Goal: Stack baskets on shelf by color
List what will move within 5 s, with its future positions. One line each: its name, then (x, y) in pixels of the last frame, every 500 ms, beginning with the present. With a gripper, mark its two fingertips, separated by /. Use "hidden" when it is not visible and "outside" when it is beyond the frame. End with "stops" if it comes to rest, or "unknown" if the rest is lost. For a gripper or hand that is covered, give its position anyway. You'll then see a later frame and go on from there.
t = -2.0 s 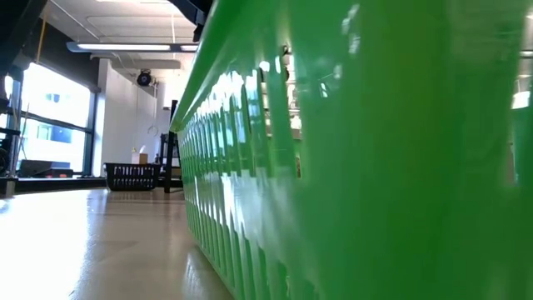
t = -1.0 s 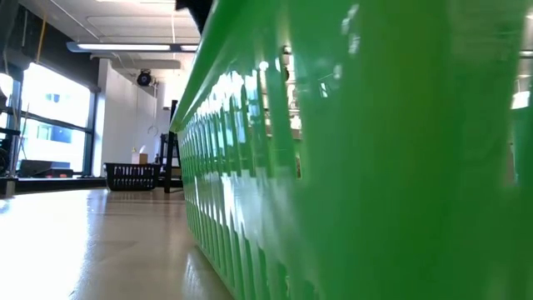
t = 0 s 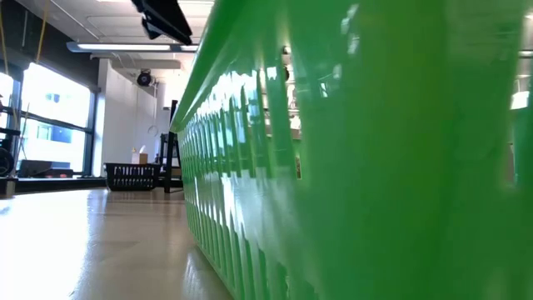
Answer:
robot's left gripper: (189, 43)/(189, 36) (174, 22)/(172, 12) (169, 17)/(166, 5) (166, 13)/(162, 0) (166, 12)/outside (166, 12)/outside (166, 12)/outside (166, 12)/outside (166, 12)/outside outside (191, 12)/(185, 2)
robot's right gripper: (381, 55)/(385, 58) (434, 24)/(437, 30) outside outside outside outside outside outside (466, 21)/(466, 21) (342, 55)/(342, 55) (297, 70)/(297, 70)

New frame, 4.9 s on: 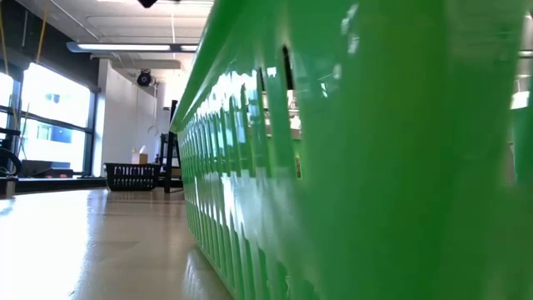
black slotted basket: (297, 55) (273, 57) (248, 55) (222, 44) (213, 42) (210, 47) (204, 60) (202, 70) (211, 67) hidden hidden
robot's left gripper: (185, 8)/outside (206, 33)/(200, 28) (221, 36)/(217, 35) (216, 46)/(210, 47) (211, 51)/(207, 53) (209, 52)/(209, 52) (202, 57)/(202, 57) (201, 68)/(201, 68) (210, 67)/(210, 67) (212, 79)/(212, 79) (204, 97)/(204, 97)
robot's right gripper: (301, 68)/(301, 68) (284, 72)/(284, 72) (271, 72)/(271, 72) (257, 64)/(257, 64) (242, 46)/(242, 46) (242, 47)/(242, 47) (240, 44)/(251, 52) (267, 4)/(277, 13) outside (319, 7)/(327, 12) (325, 14)/(333, 18)

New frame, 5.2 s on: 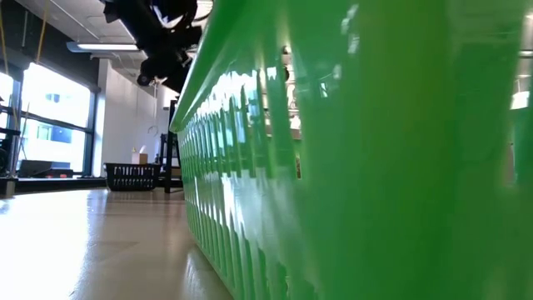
robot's left gripper: (199, 106)/(199, 106) (200, 114)/(200, 114) (202, 124)/(202, 124) (203, 123)/(202, 124) (212, 101)/(212, 102) (204, 77)/(205, 75) (184, 54)/(184, 49) (179, 38)/(175, 31) (177, 33)/(173, 26) stops
robot's right gripper: (324, 14)/(332, 17) (323, 12)/(330, 16) (323, 12)/(330, 16) (323, 12)/(330, 16) (322, 12)/(329, 17) (336, 38)/(341, 45) (380, 50)/(384, 61) (461, 65)/(458, 84) outside outside outside

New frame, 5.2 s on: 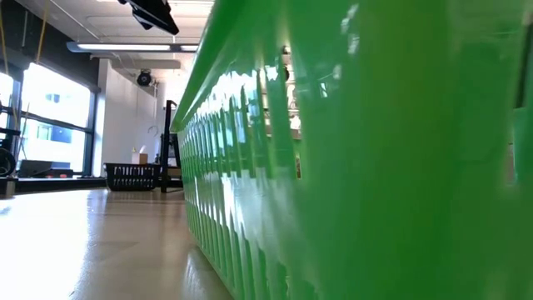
pinkish-brown basket: (510, 165) (460, 132) (314, 77) (288, 71) (280, 74) (271, 77) (270, 92) (273, 110) (274, 120) (275, 126) (277, 130)
robot's left gripper: (178, 33)/(173, 26) (178, 34)/(174, 27) (180, 42)/(181, 37) (179, 49)/(182, 45) (179, 52)/(182, 49) stops
robot's right gripper: outside (478, 137)/(478, 137) (315, 41)/(315, 41) (267, 27)/(267, 27) (279, 54)/(279, 54) (282, 91)/(282, 91) (278, 110)/(278, 110) (275, 121)/(275, 121) (278, 131)/(278, 131) stops

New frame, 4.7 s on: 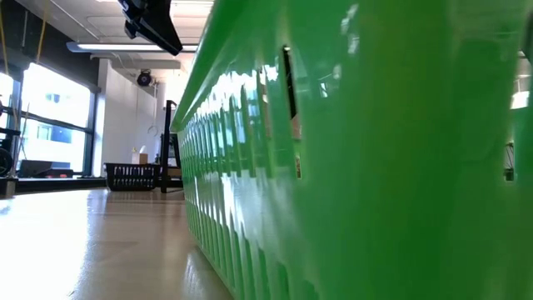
robot's left gripper: (177, 54)/(181, 50) (177, 54)/(181, 51) (173, 57)/(176, 54) (173, 57)/(176, 52) (146, 66)/(149, 62) (121, 92)/(125, 91) (123, 106)/(129, 106) (123, 115)/(126, 115) (115, 144)/(113, 144) (125, 151)/(123, 152) (125, 162)/(124, 165)
robot's right gripper: (278, 131)/(278, 131) (278, 130)/(278, 129) (276, 126)/(277, 125) (285, 104)/(287, 106) (293, 101)/(295, 104) (290, 85)/(295, 90) (293, 69)/(299, 76) (305, 84)/(309, 88) (306, 88)/(309, 92) stops

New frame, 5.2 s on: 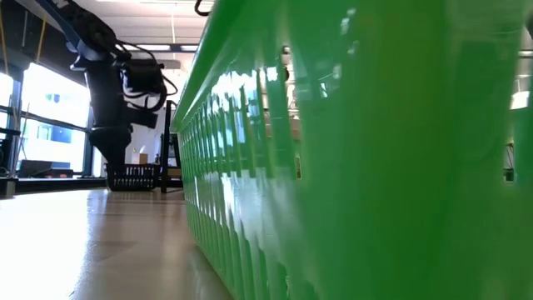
black slotted basket: (133, 177) (134, 171) (139, 144) (150, 96) (171, 50) (195, 46) hidden hidden hidden hidden hidden
robot's left gripper: (123, 170)/(123, 173) (123, 178)/(123, 178) (135, 145)/(135, 145) (147, 100)/(147, 100) (170, 49)/(170, 49) (187, 47)/(187, 47) (198, 82)/(198, 82) (191, 109)/(191, 109) (187, 125)/(187, 125) stops
robot's right gripper: (303, 91)/(306, 93) (305, 90)/(308, 93) (306, 87)/(310, 91) (309, 80)/(315, 84) (304, 47)/(310, 51) (302, 11)/(309, 14) (309, 11)/(315, 13) stops

